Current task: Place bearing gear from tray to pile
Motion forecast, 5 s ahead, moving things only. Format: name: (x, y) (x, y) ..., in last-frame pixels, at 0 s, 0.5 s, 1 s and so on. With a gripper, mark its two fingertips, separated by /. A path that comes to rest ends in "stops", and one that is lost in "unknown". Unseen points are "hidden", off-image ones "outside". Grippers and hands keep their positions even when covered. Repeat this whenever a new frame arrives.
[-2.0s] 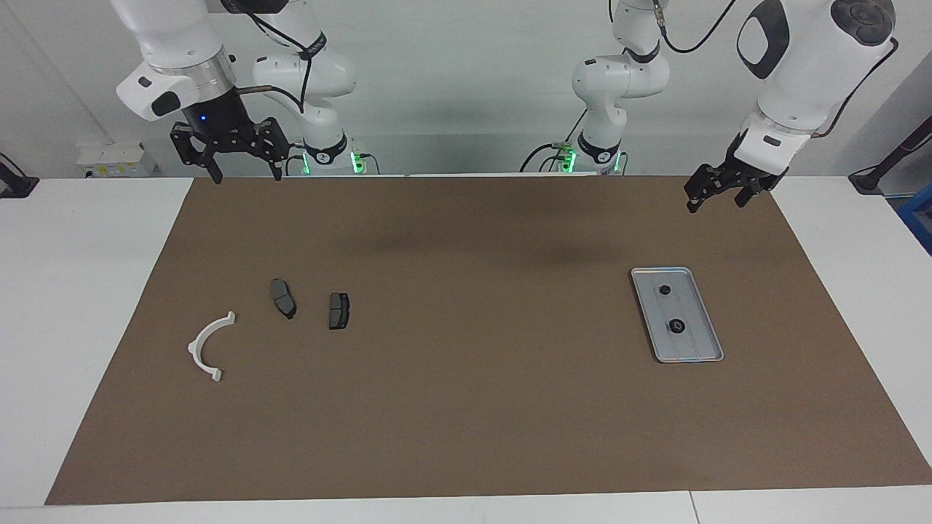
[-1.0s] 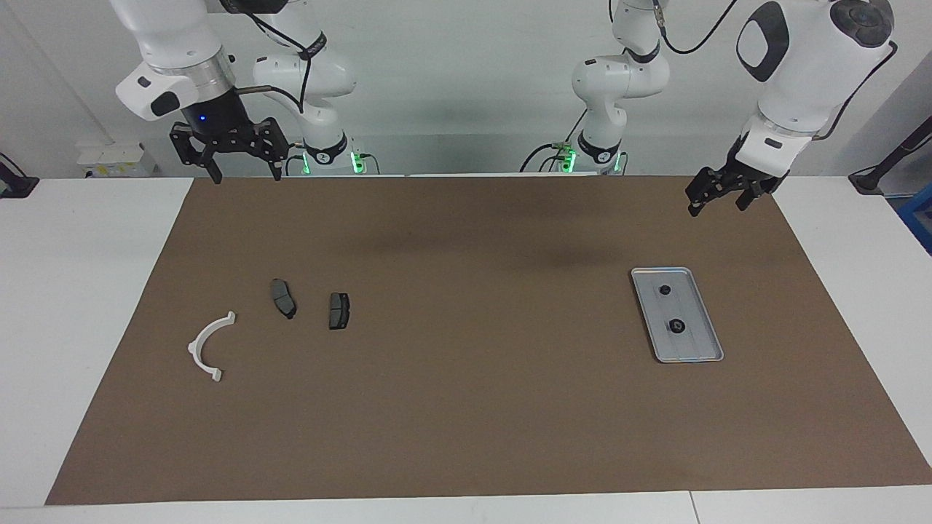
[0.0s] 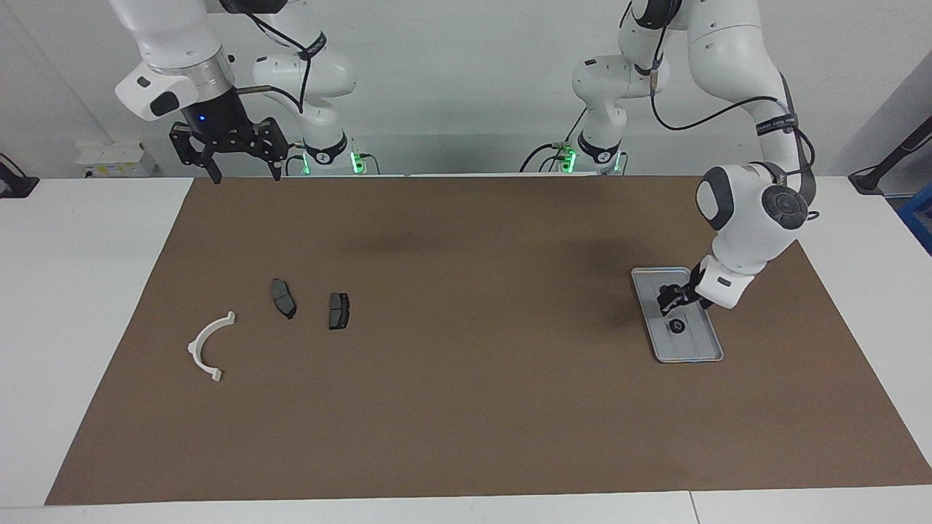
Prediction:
large black bearing gear: (676, 326) (676, 326) (676, 326) (675, 321) (595, 317) (520, 311) stops
robot's left gripper: (666, 313)/(703, 306) (669, 319)/(697, 313) (666, 327)/(691, 321) (671, 325)/(684, 322) (571, 319)/(584, 312) (515, 316)/(527, 309) (519, 316)/(543, 303) (613, 288)/(650, 281) (661, 285)/(692, 282) (656, 290)/(686, 288) (656, 291)/(679, 289)
robot's right gripper: (221, 179)/(276, 177) (219, 178)/(274, 175) (219, 174)/(274, 172) (219, 174)/(274, 171) (219, 173)/(274, 171) (219, 173)/(274, 171) (219, 174)/(274, 171) (278, 184)/(329, 187) (413, 240)/(455, 249) (478, 279)/(516, 293) (504, 291)/(542, 304)

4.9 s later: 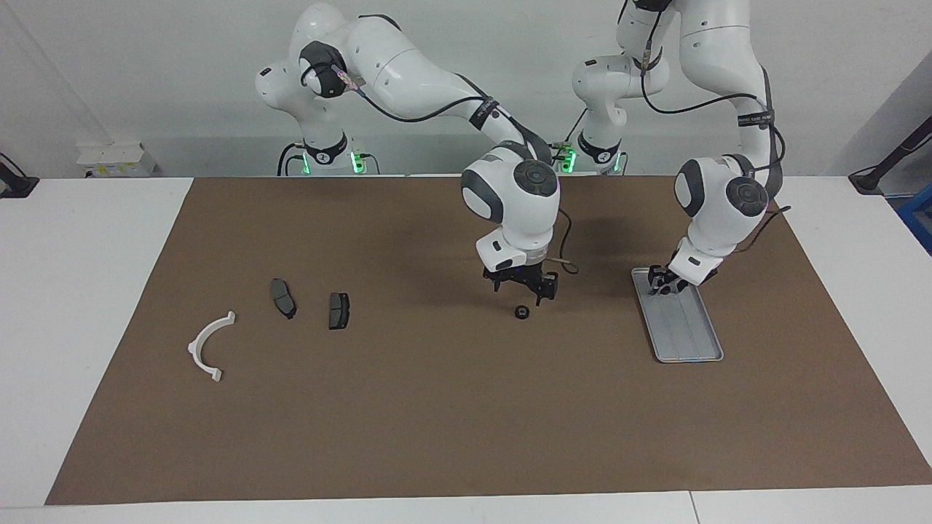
large black bearing gear: (521, 311) (521, 311) (521, 311) (521, 311) (498, 308) (362, 315) (304, 352) (296, 376) stops
small black bearing gear: (664, 290) (664, 290) (672, 280) (681, 269) (683, 266) (617, 273) (533, 299) (511, 313) stops
robot's left gripper: (656, 291)/(680, 289) (657, 292)/(675, 290) (673, 278)/(682, 277) (684, 267)/(693, 266) (682, 267)/(692, 266) (630, 276)/(640, 273) (514, 301)/(523, 297) (511, 319)/(519, 315) (540, 318)/(569, 300) (664, 262)/(702, 249) (691, 235)/(731, 226)
robot's right gripper: (499, 290)/(536, 303) (503, 298)/(540, 310) (502, 304)/(536, 315) (515, 310)/(529, 314) (496, 308)/(510, 313) (348, 299)/(367, 299) (285, 358)/(303, 356) (288, 381)/(304, 379) (288, 379)/(315, 376) (361, 313)/(407, 316) (475, 276)/(515, 287)

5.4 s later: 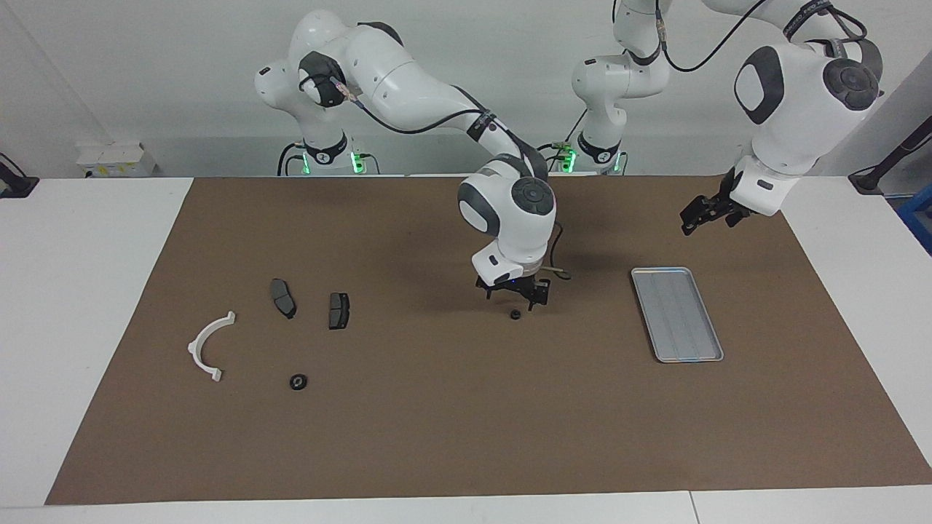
small black bearing gear: (515, 314) (515, 314) (515, 314) (509, 315) (459, 324) (355, 357) (353, 371) stops
robot's left gripper: (689, 231)/(729, 223) (685, 221)/(726, 214) (685, 221)/(726, 214) (685, 219)/(726, 212) (676, 216)/(720, 211) (683, 209)/(729, 205) stops
robot's right gripper: (491, 297)/(528, 308) (493, 303)/(530, 313) (501, 308)/(524, 314) (507, 311)/(516, 313) (437, 322)/(446, 324) (341, 359)/(351, 358) (347, 367)/(357, 366) (345, 369)/(356, 368) (331, 370)/(372, 367) (318, 375)/(362, 372) (270, 350)/(319, 346)

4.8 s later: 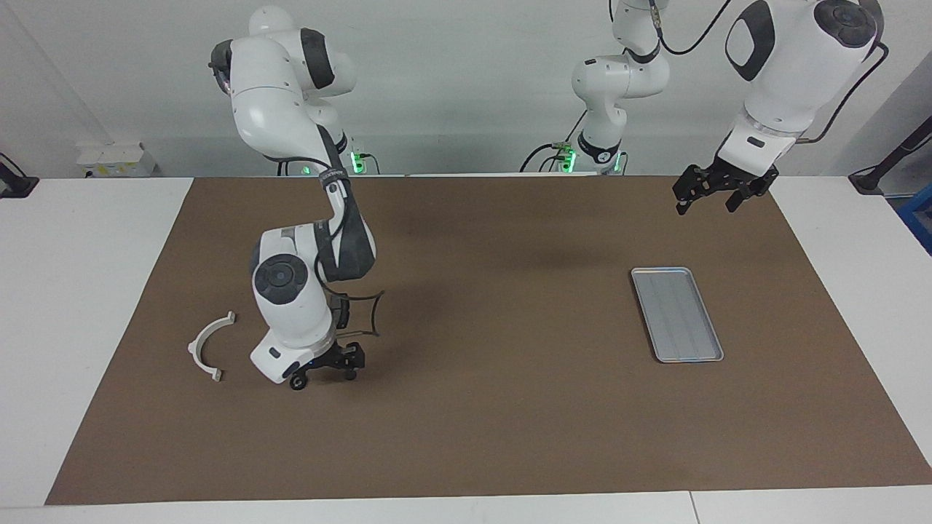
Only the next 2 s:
robot's right gripper: (292, 373)/(339, 368) (250, 306)/(301, 303) (230, 202)/(283, 200) (228, 169)/(281, 168) (224, 169)/(277, 168)

